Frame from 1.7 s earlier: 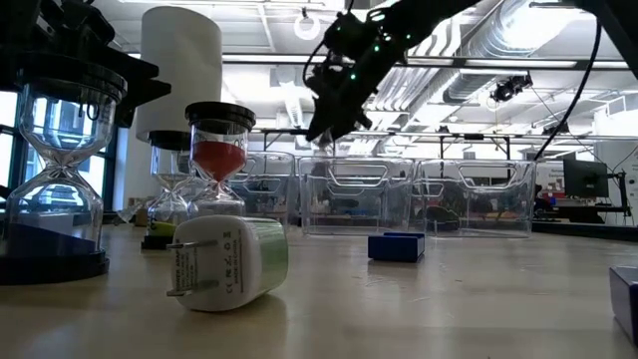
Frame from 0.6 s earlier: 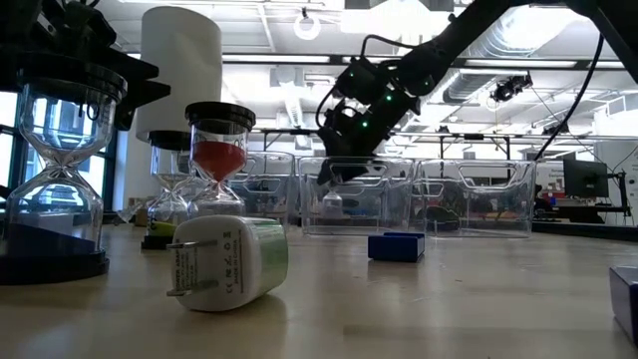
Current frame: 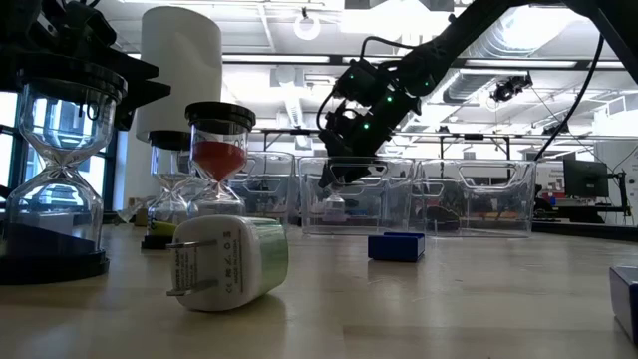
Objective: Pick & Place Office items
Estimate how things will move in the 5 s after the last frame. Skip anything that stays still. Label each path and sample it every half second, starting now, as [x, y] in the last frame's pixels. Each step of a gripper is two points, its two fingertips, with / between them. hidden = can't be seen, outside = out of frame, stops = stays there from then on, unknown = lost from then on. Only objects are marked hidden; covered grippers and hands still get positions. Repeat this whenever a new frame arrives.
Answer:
robot's left gripper: [165, 95]/[153, 80] [165, 95]/[153, 80] [165, 95]/[153, 80] [165, 95]/[153, 80] [159, 87]/[145, 67] [169, 30]/[152, 6] [184, 22]/outside [173, 0]/outside outside outside outside
robot's right gripper: [321, 186]/[332, 188] [321, 186]/[331, 189] [321, 187]/[330, 188] [316, 183]/[331, 185] [317, 111]/[329, 112] [342, 29]/[348, 47] outside/[390, 11] [412, 8]/[431, 38] [412, 7]/[431, 38] outside/[425, 32] [386, 1]/[408, 48]

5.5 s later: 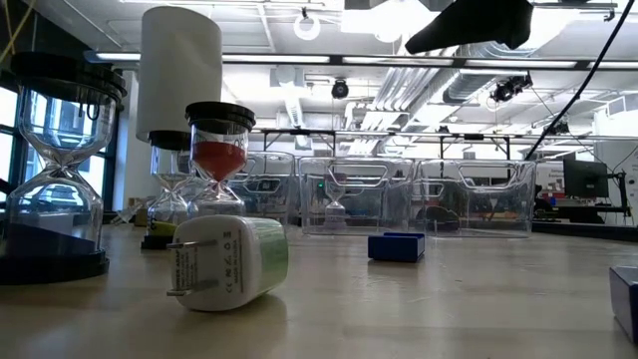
small red box: hidden hidden hidden hidden hidden hidden hidden hidden [225, 56] [250, 138] [254, 183]
robot's left gripper: outside outside outside outside outside outside outside outside [232, 72]/[234, 60] [245, 147]/[253, 143] [248, 189]/[252, 187]
robot's right gripper: outside/[406, 50] [382, 0]/[406, 51] [383, 0]/[406, 51] outside/[406, 51] outside/[403, 47] outside/[404, 43] outside/[407, 44] outside/[404, 43] [376, 3]/[390, 49] [376, 63]/[390, 81] [380, 74]/[393, 87]

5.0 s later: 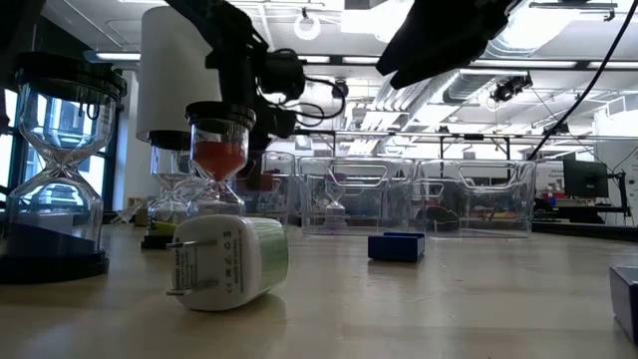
small red box: [254, 183] [254, 200] [253, 213] stops
robot's left gripper: [248, 189]/[252, 187] [246, 212]/[247, 211] [244, 224]/[246, 224] [239, 222]/[242, 222] [240, 181]/[243, 175] [209, 122]/[215, 110] [165, 57]/[158, 27] outside outside outside outside
robot's right gripper: [380, 74]/[393, 87] [382, 76]/[394, 89] [383, 78]/[395, 90] [385, 80]/[396, 91] [388, 87]/[400, 96] [449, 90]/[434, 121] outside/[505, 74] outside outside outside/[623, 170] outside/[617, 228]

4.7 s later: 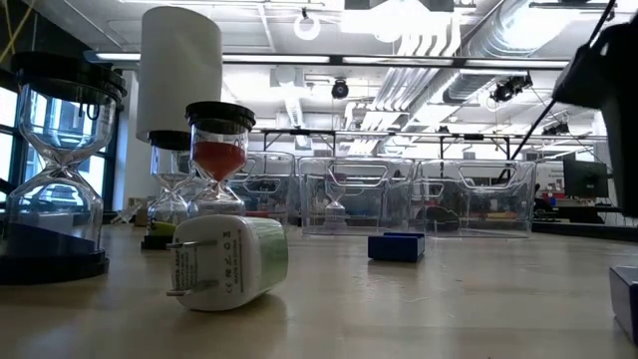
small dark blue box: [628, 302] [628, 302] [628, 302] [628, 302] [628, 302] [599, 244] [568, 164] hidden [452, 79] [441, 149] [445, 211]
robot's left gripper: outside outside outside outside outside outside outside [43, 53]/outside [128, 98]/[68, 70] [149, 108]/[105, 88] [172, 113]/[139, 98]
robot's right gripper: outside outside/[612, 230] outside/[611, 229] outside/[636, 316] outside outside [526, 74]/[515, 76] [438, 6]/[443, 13] [445, 71]/[453, 73] [430, 163]/[438, 165] [436, 220]/[444, 220]

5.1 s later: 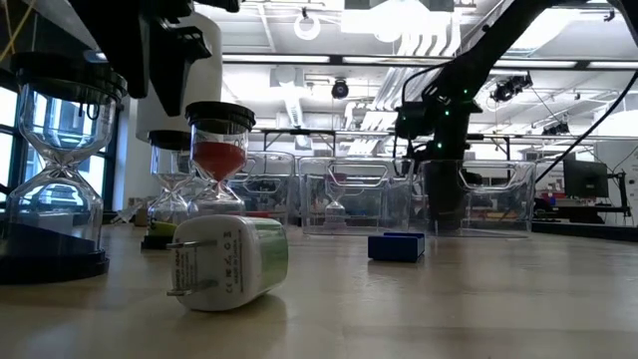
robot's left gripper: [175, 114]/[143, 100] [179, 115]/[148, 102] [175, 115]/[143, 100] [184, 112]/[153, 93] [202, 105]/[170, 84] [212, 101]/[175, 80] [222, 97]/[185, 75] stops
robot's right gripper: [435, 222]/[444, 222] [430, 221]/[449, 220] [428, 141]/[444, 150] [507, 37]/[522, 69] outside outside outside outside outside outside outside

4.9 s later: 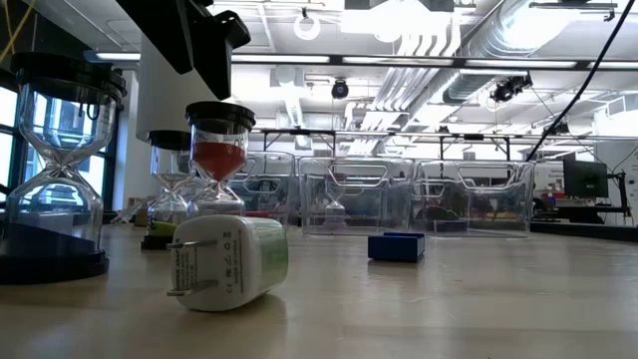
small hourglass with orange sand: hidden hidden hidden hidden [596, 30] [518, 69] [440, 109] [376, 149] [373, 178] [372, 196] [374, 202]
robot's left gripper: [223, 96]/[187, 74] [223, 96]/[187, 74] [223, 96]/[187, 74] [204, 100]/[163, 73] [147, 105]/[93, 76] [120, 105]/[56, 78] [124, 99]/[66, 71] [121, 94]/[62, 65] [136, 92]/[88, 61] [142, 92]/[93, 64] [146, 93]/[100, 67]
robot's right gripper: outside outside outside outside outside/[552, 16] [396, 11]/[403, 28] [365, 79]/[373, 87] [371, 147]/[379, 150] [372, 178]/[379, 179] [372, 194]/[379, 195] [370, 202]/[379, 203]

